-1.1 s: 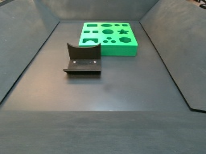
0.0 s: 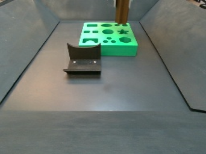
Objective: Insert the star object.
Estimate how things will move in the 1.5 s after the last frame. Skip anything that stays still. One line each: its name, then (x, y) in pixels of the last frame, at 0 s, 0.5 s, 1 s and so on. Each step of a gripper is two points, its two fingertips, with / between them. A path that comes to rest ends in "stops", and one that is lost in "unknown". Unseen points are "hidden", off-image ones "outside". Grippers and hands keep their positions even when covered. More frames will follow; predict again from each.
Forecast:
brown star peg: (123, 9) (124, 18) (124, 20) (124, 21)
robot gripper: (115, 7)/(129, 8) (117, 15)/(130, 17) (117, 17)/(131, 19) (117, 17)/(131, 19)

